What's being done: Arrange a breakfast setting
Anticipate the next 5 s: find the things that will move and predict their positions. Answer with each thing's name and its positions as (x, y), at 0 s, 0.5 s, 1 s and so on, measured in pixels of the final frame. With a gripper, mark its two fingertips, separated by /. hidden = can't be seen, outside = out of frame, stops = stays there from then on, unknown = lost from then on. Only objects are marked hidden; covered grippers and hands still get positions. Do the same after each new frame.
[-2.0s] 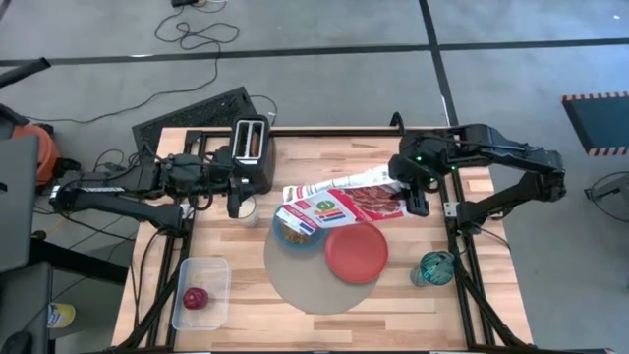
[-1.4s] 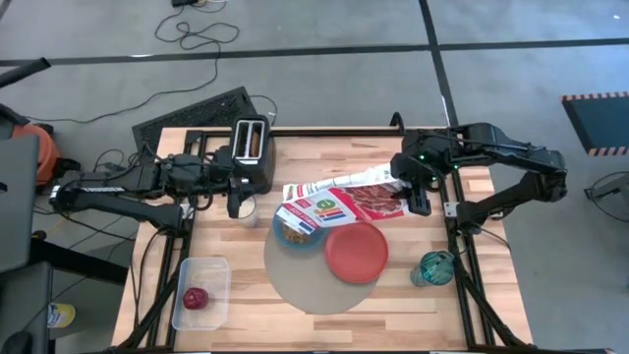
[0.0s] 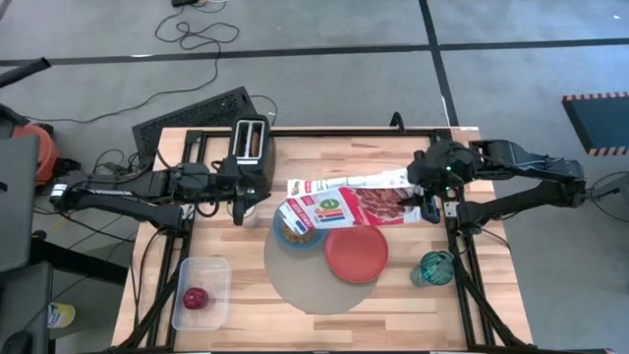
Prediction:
Life cereal box: (353, 200) (356, 199) (362, 195) (363, 184) (361, 176) (359, 176) (357, 180) (356, 179) (355, 179) (355, 171) (351, 176)
robot's left gripper: (268, 180)/(271, 194) (270, 179)/(273, 193) (273, 180)/(276, 193) (282, 189)/(285, 203) (303, 191)/(305, 206) (325, 187)/(328, 206) (335, 190)/(337, 215) (336, 195)/(337, 221) (336, 196)/(337, 222) (336, 195)/(337, 225) (334, 188)/(338, 218)
robot's right gripper: (397, 204)/(396, 191) (400, 206)/(399, 194) (404, 205)/(402, 193) (403, 203)/(400, 190) (400, 198)/(397, 184) (390, 200)/(387, 187) (391, 200)/(388, 186) (385, 197)/(384, 183) (386, 196)/(384, 183) (389, 194)/(387, 180) (386, 198)/(384, 184)

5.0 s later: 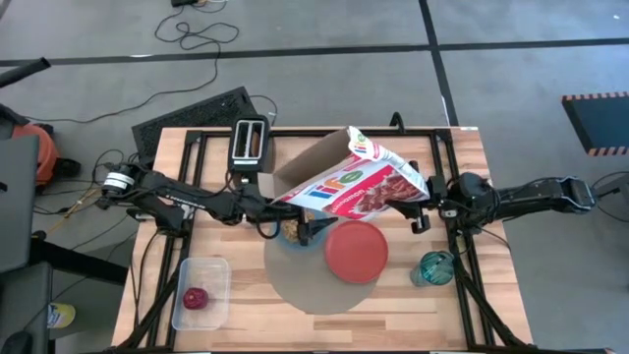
Life cereal box: (351, 176) (344, 177) (343, 177) (342, 176) (343, 173) (344, 170) (345, 170) (346, 170) (353, 156) (390, 148) (405, 149)
robot's left gripper: (334, 188)/(338, 218) (331, 179)/(337, 208) (334, 190)/(336, 197) (334, 190)/(335, 193) (333, 181)/(334, 183) (335, 191)/(335, 194) (335, 192)/(335, 194) (336, 195)/(336, 197) (340, 172)/(341, 174) (373, 162)/(374, 163) (387, 165)/(389, 168)
robot's right gripper: (386, 198)/(384, 184) (379, 203)/(377, 189) (376, 204)/(374, 190) (386, 203)/(382, 184) (408, 205)/(403, 186) (409, 193)/(408, 173) (410, 192)/(408, 172) (420, 186)/(419, 157) (428, 204)/(421, 172) (435, 213)/(424, 180) (430, 215)/(420, 183)

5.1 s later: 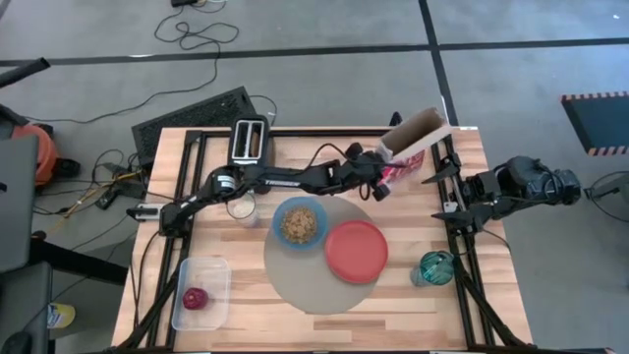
robot's left gripper: (385, 162)/(387, 165) (385, 163)/(387, 166) (382, 161)/(391, 176) (374, 162)/(384, 179) (367, 161)/(377, 178) (354, 182)/(362, 203) (311, 184)/(322, 205) (268, 172)/(283, 190) (245, 151)/(262, 162) (249, 142)/(259, 147) (251, 138)/(257, 141)
robot's right gripper: (430, 215)/(420, 183) (429, 216)/(419, 184) (429, 216)/(419, 185) (429, 217)/(418, 185) (428, 218)/(417, 187) (422, 222)/(412, 192) (402, 248)/(389, 220) (383, 258)/(376, 229) (368, 250)/(366, 223) stops

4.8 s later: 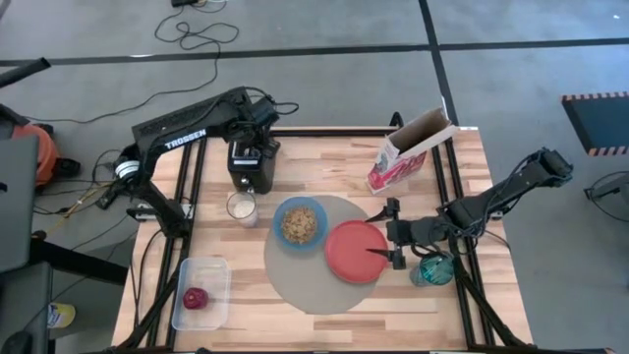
slice of toast: (255, 145) (255, 145) (255, 145) (255, 145) (256, 145) (256, 145) (255, 145) (253, 143) (258, 142) (287, 159) (319, 205)
robot's left gripper: (253, 141)/(259, 144) (252, 136)/(258, 139) (251, 135)/(257, 139) (252, 138)/(258, 141) (254, 140)/(260, 143) (253, 139)/(259, 142) (254, 139)/(254, 139) (251, 134)/(251, 134) (253, 129)/(253, 129) (283, 147)/(283, 147) (322, 202)/(322, 202)
robot's right gripper: (366, 249)/(365, 222) (367, 251)/(365, 224) (368, 252)/(365, 225) (368, 253)/(366, 226) (368, 253)/(366, 225) (368, 253)/(366, 225) (368, 253)/(366, 226) (367, 253)/(365, 225) (367, 253)/(365, 225) (370, 261)/(366, 233) (375, 279)/(368, 251)

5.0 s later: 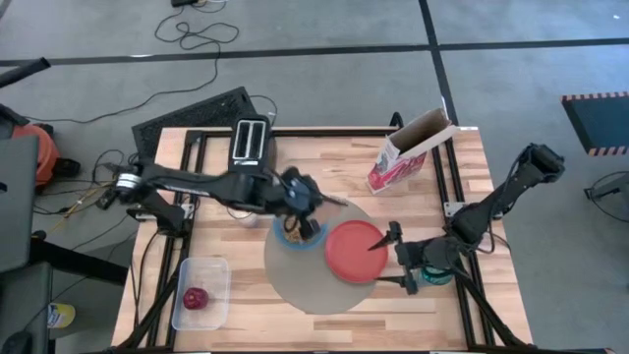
slice of toast: (319, 205) (351, 239) (359, 250) stops
robot's left gripper: (322, 202)/(322, 202) (353, 235)/(353, 235) (359, 242)/(359, 242) (357, 234)/(357, 237) (358, 232)/(360, 242) (342, 237)/(344, 250) (307, 259)/(310, 272) (287, 282)/(291, 296) (292, 267)/(301, 293) (272, 278)/(284, 303) (204, 281)/(224, 301)
robot's right gripper: (375, 279)/(368, 251) (382, 288)/(374, 259) (381, 286)/(373, 257) (379, 283)/(372, 254) (379, 283)/(372, 254) (376, 278)/(369, 250) (374, 279)/(368, 250) (385, 295)/(374, 265) stops

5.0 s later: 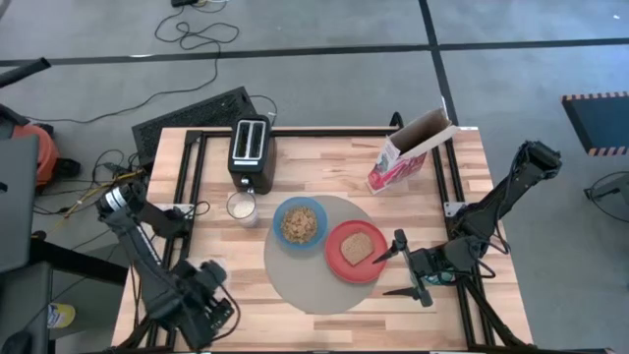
red apple: hidden (196, 298) hidden hidden hidden hidden hidden (210, 294) (236, 294) (267, 293) (285, 286)
robot's left gripper: (204, 281)/(224, 301) (188, 275)/(211, 290) (186, 285)/(209, 296) (183, 291)/(206, 302) (189, 295)/(212, 307) (194, 296)/(208, 305) (193, 294)/(207, 303) (205, 288)/(218, 298) (227, 282)/(239, 293) (265, 283)/(273, 297) (283, 276)/(291, 293)

